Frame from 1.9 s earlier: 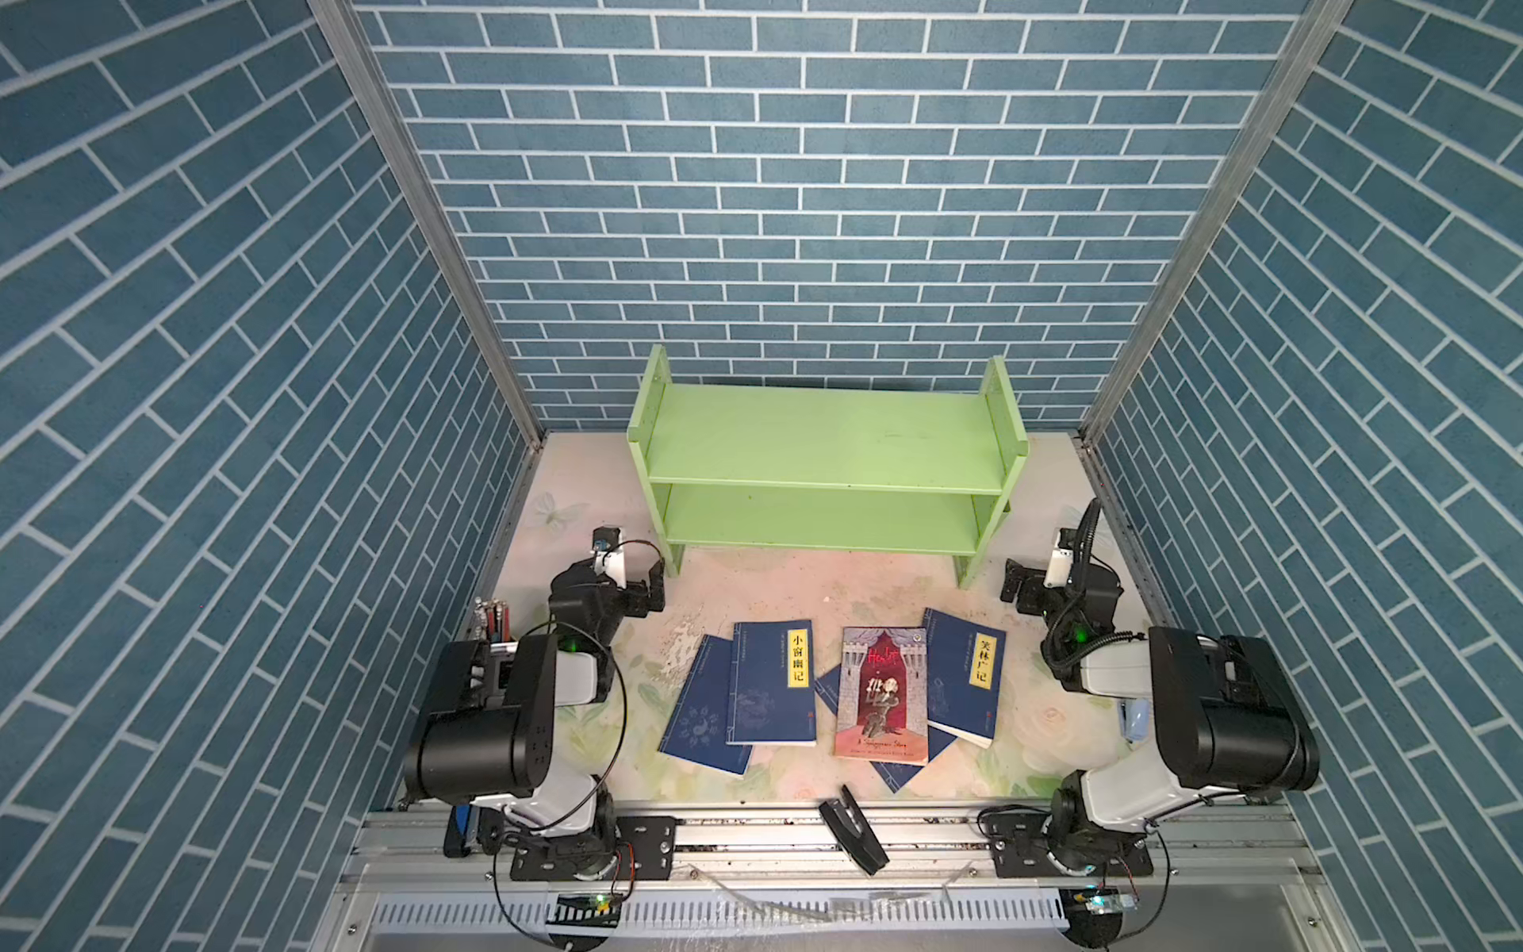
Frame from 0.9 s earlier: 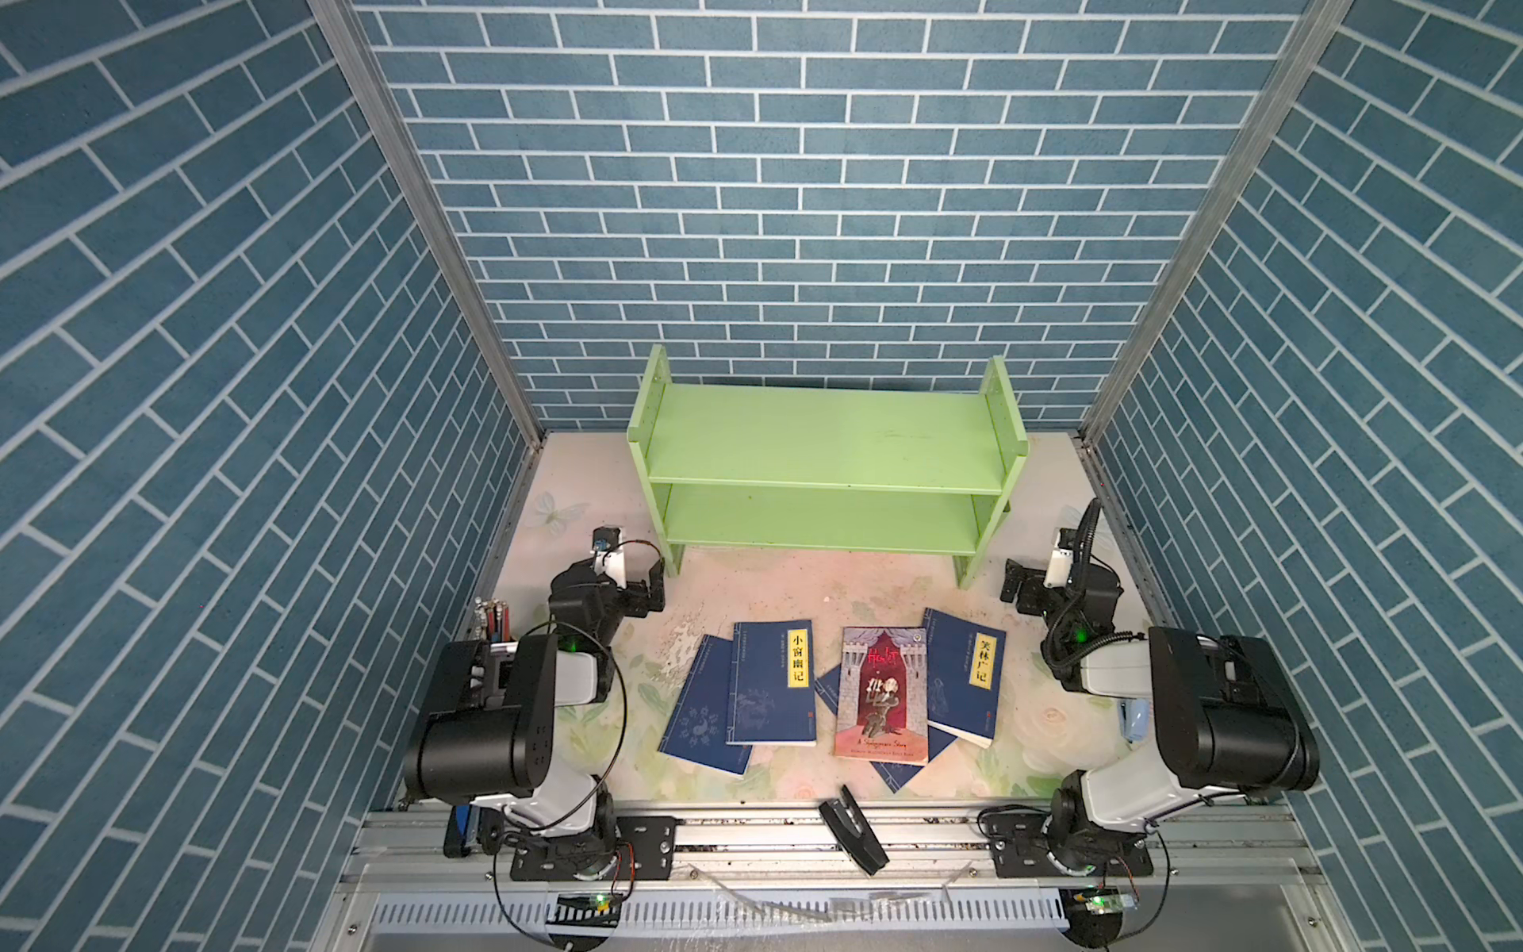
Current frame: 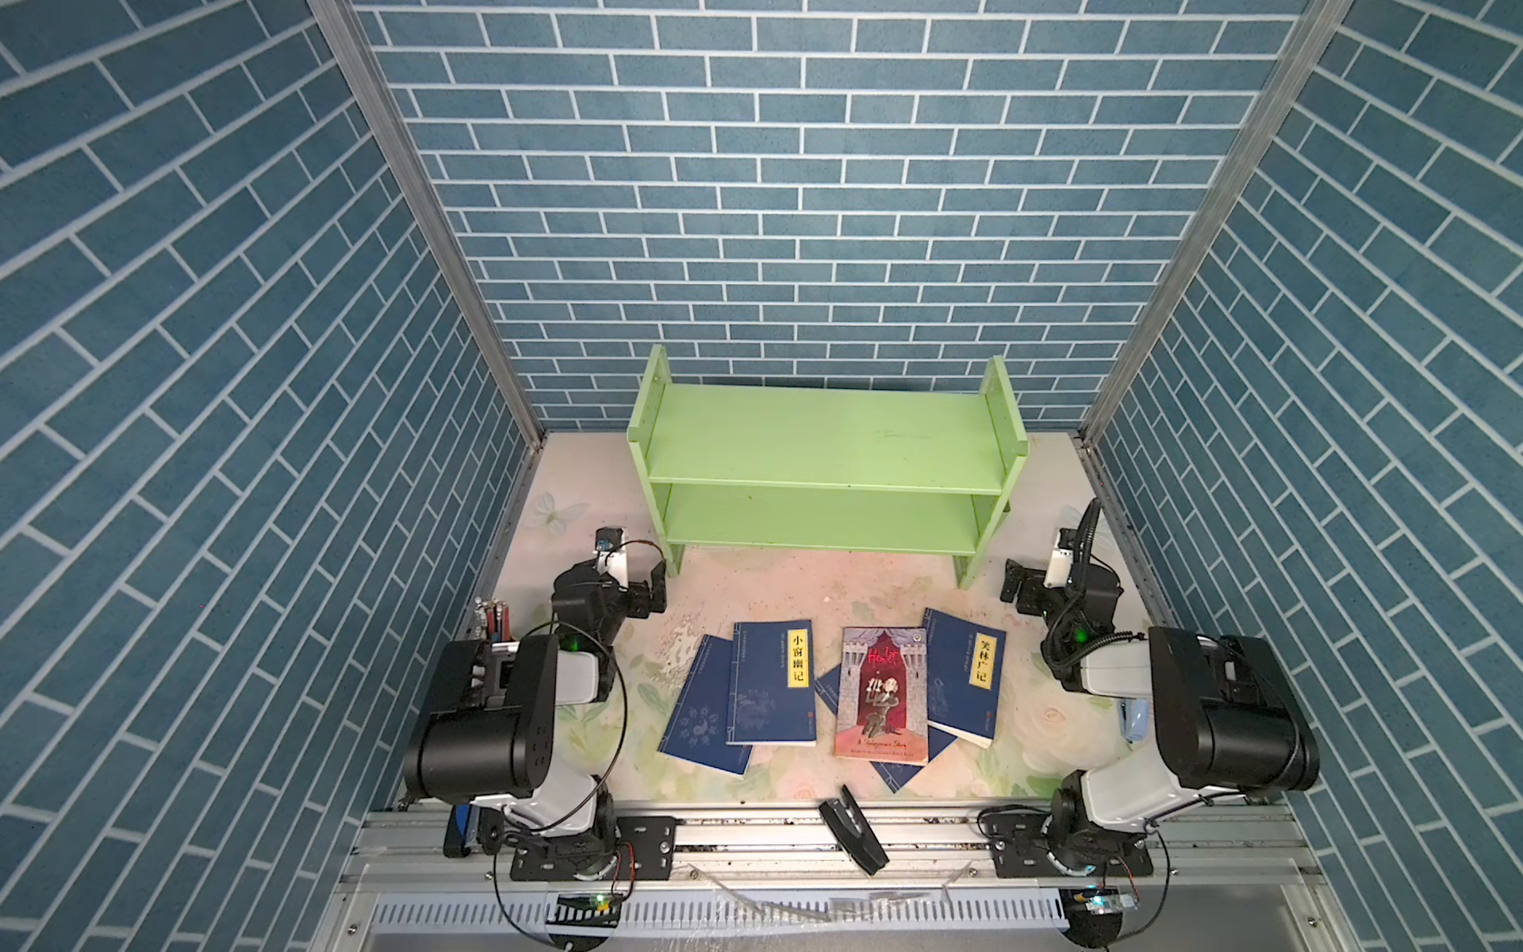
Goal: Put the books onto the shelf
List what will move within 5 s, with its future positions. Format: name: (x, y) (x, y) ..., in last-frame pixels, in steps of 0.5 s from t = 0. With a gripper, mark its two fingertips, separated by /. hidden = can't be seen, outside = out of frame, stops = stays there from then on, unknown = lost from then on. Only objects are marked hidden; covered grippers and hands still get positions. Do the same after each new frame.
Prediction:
robot's left gripper: (609, 558)/(664, 564) (608, 544)/(663, 551) (618, 558)/(672, 570) (632, 587)/(683, 605) (644, 565)/(693, 595) (733, 553)/(772, 596) (766, 625)/(803, 648) (785, 643)/(820, 665) (787, 655)/(822, 674) stops
robot's right gripper: (1010, 563)/(1065, 571) (1010, 563)/(1065, 571) (1042, 548)/(1100, 561) (1092, 553)/(1151, 588) (1015, 597)/(1068, 624) (933, 680)/(987, 685) (890, 724)/(939, 725) (890, 730)/(928, 738) (885, 726)/(915, 736) (891, 729)/(904, 735) (893, 723)/(895, 724)

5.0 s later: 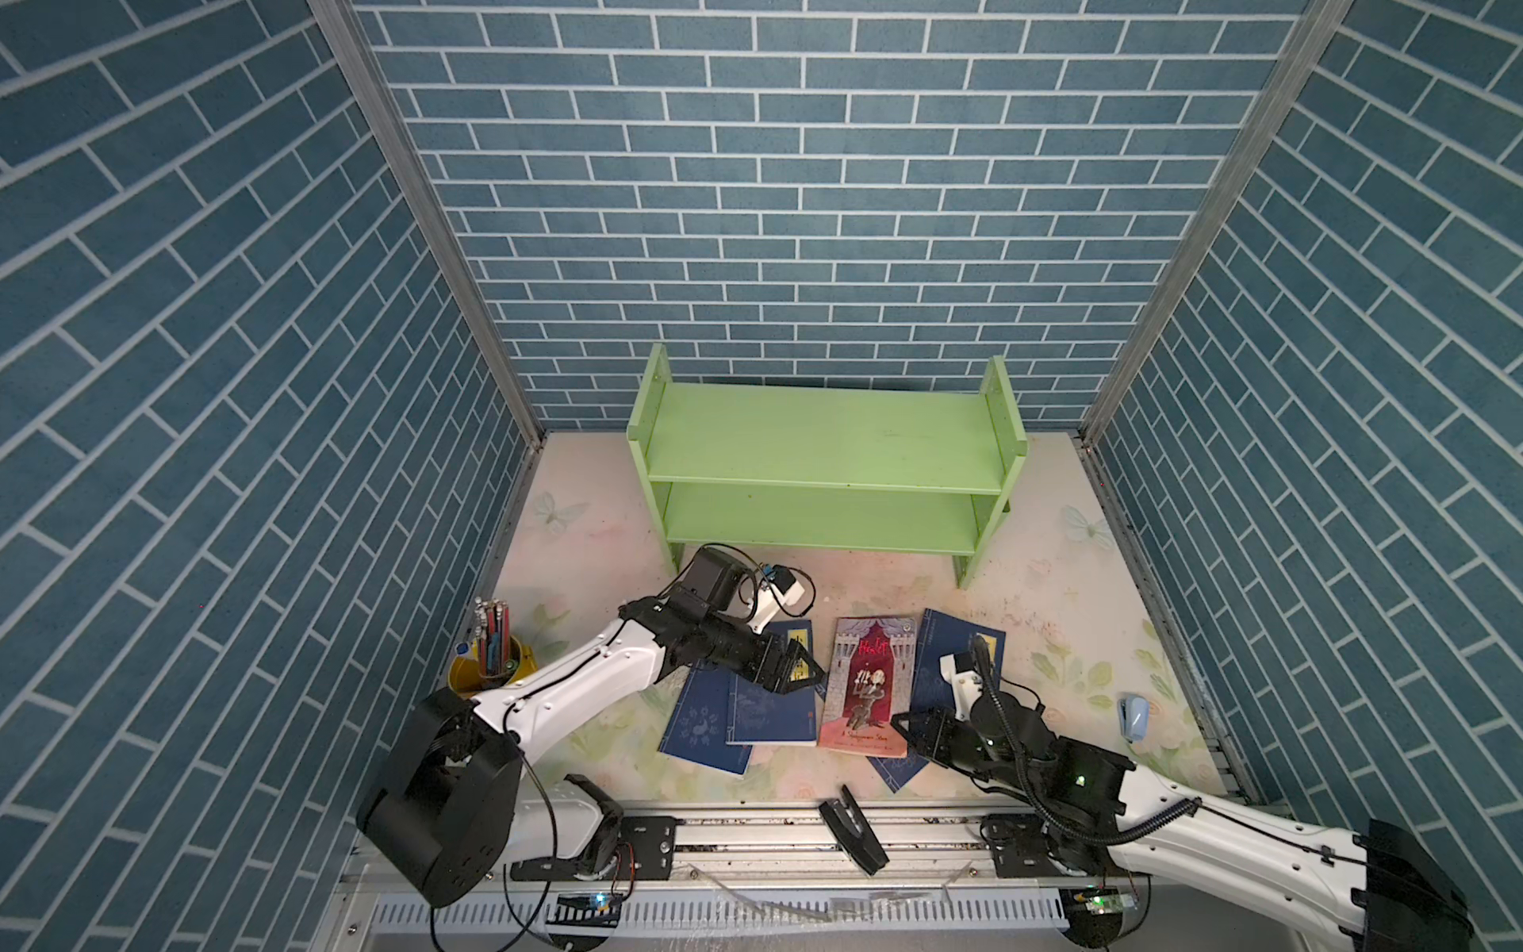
red illustrated book: (869, 685) (866, 665) (849, 645) (822, 630) (812, 587) (778, 480) (766, 432) (765, 434) (762, 437) (774, 442) (790, 447)
robot's left gripper: (787, 660)/(822, 677) (771, 632)/(803, 647) (788, 629)/(806, 634) (805, 620)/(808, 621) (803, 580)/(804, 580) (761, 470)/(762, 470) (750, 433)/(751, 431) (751, 437)/(751, 436) (754, 441)/(754, 440) (750, 448)/(752, 440) (741, 478)/(755, 470)
robot's right gripper: (893, 723)/(895, 724) (891, 705)/(893, 705) (889, 686)/(890, 686) (860, 667)/(861, 666) (869, 621)/(892, 616) (879, 581)/(898, 572) (821, 546)/(834, 537) (791, 526)/(800, 520) (779, 505)/(782, 504) (782, 499)/(782, 499) (813, 514)/(813, 514)

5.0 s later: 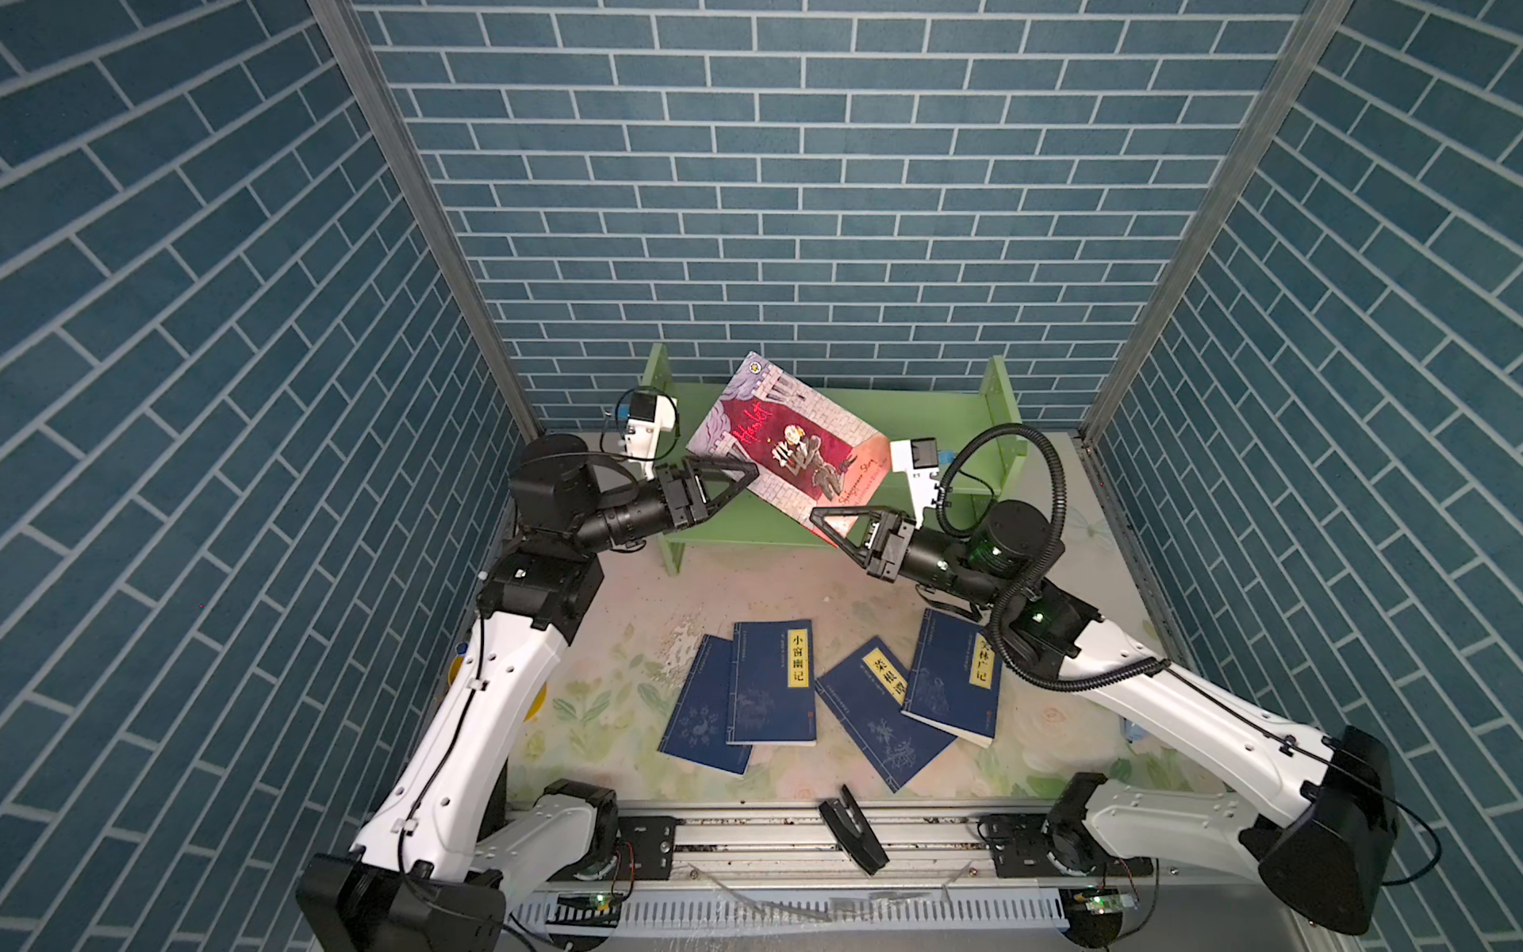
red illustrated book: (790, 447) (796, 487) (791, 521) (781, 550) (775, 555) (772, 559) (773, 559) (777, 546) (781, 533) (766, 520) (754, 515)
robot's left gripper: (741, 478)/(755, 470) (730, 500)/(738, 493) (738, 538)/(741, 536) (736, 565)/(736, 565) (734, 575)/(735, 575) (735, 573)/(736, 572) (734, 585)/(735, 584) (709, 597)/(731, 585) (681, 563)/(711, 563) stops
robot's right gripper: (813, 514)/(813, 514) (830, 552)/(831, 551) (831, 579)/(832, 578) (825, 594)/(828, 591) (827, 582)/(828, 582) (828, 583)/(829, 583) (816, 591)/(816, 592) (822, 581)/(822, 582) (819, 555)/(820, 555) (805, 536)/(805, 537) (790, 533)/(790, 534)

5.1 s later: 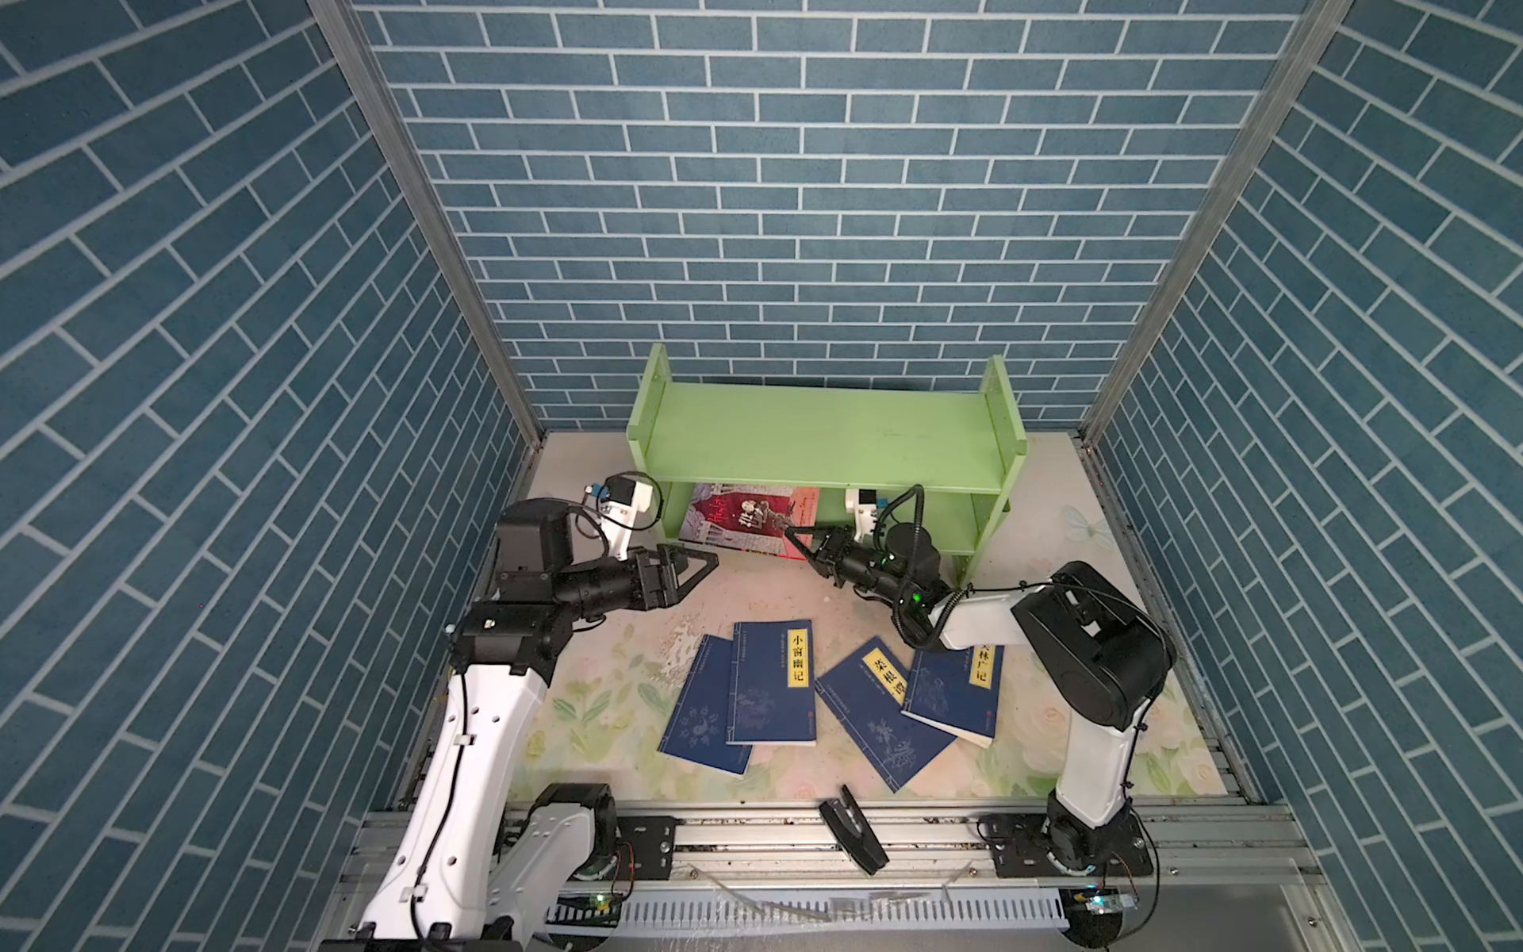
robot's left gripper: (688, 560)/(716, 559) (689, 563)/(716, 562) (690, 566)/(717, 564) (686, 566)/(715, 565) (670, 564)/(705, 573) (656, 578)/(693, 593) (637, 586)/(676, 598) (632, 583)/(672, 598) (637, 573)/(676, 590) (638, 565)/(678, 580) (639, 559)/(679, 572)

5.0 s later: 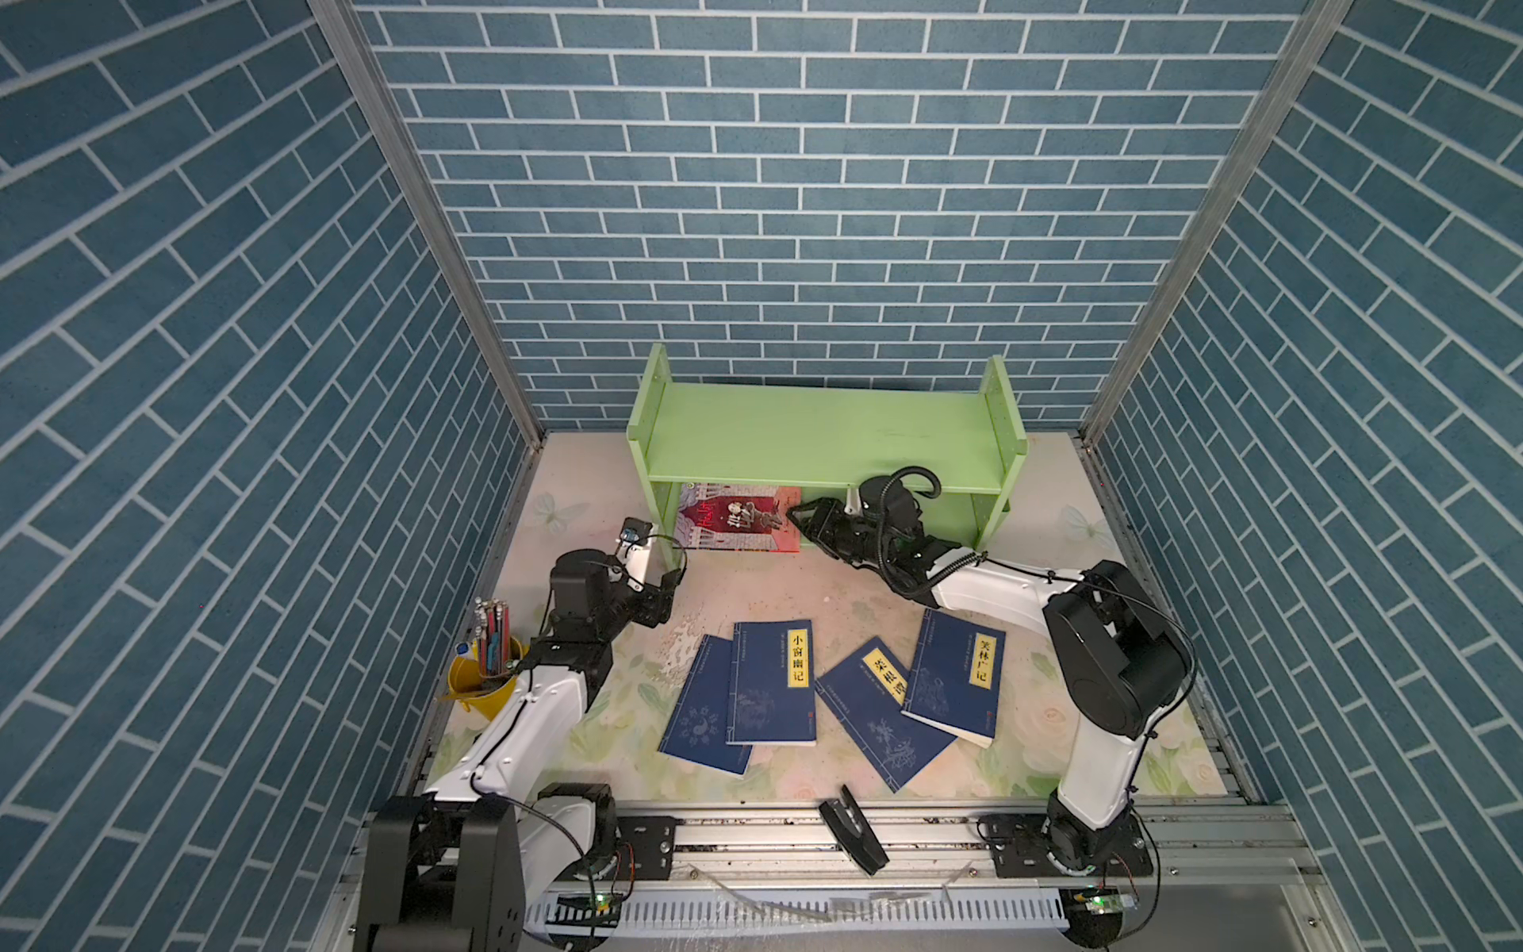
robot's left gripper: (639, 559)/(679, 573) (636, 558)/(677, 570) (633, 556)/(675, 566) (631, 551)/(674, 560) (633, 555)/(663, 562) (652, 563)/(653, 563) (670, 562)/(671, 562) (677, 569)/(677, 569) (674, 580)/(675, 581) (663, 564)/(666, 566) (655, 557)/(667, 562)
robot's right gripper: (787, 513)/(800, 523) (782, 511)/(795, 521) (782, 510)/(796, 521) (796, 521)/(813, 532) (798, 560)/(799, 560) (772, 559)/(773, 559) (773, 577)/(773, 577) (773, 569)/(774, 569) (771, 559)/(772, 559) stops

